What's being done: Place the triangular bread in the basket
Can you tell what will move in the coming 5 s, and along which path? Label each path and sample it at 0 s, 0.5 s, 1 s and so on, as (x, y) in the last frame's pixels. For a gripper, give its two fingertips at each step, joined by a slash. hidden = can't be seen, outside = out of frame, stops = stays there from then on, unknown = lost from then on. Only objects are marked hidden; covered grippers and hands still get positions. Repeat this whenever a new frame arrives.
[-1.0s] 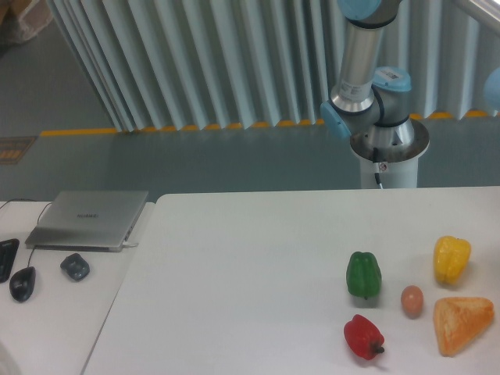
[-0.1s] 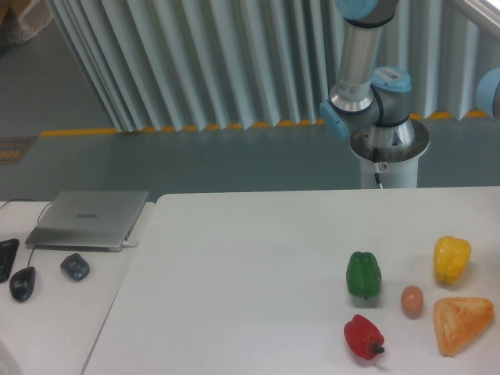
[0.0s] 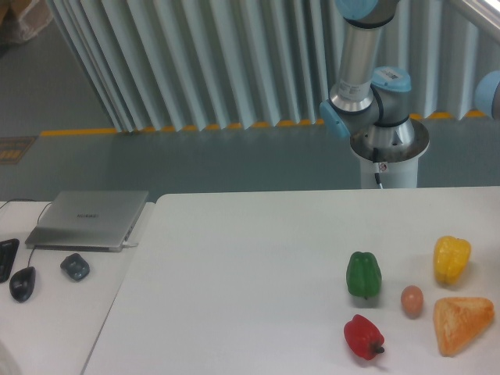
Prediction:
triangular bread: (461, 323) (461, 323) (461, 323) (461, 323) (461, 323) (461, 323) (462, 323) (466, 320) (474, 304) (491, 282) hidden
gripper: outside outside outside/(470, 264) (476, 314)/(442, 284) (471, 324)/(439, 292) (475, 332)/(442, 300) (471, 335)/(444, 308) (469, 326)/(458, 315) (472, 311)/(460, 300) outside/(494, 267) outside

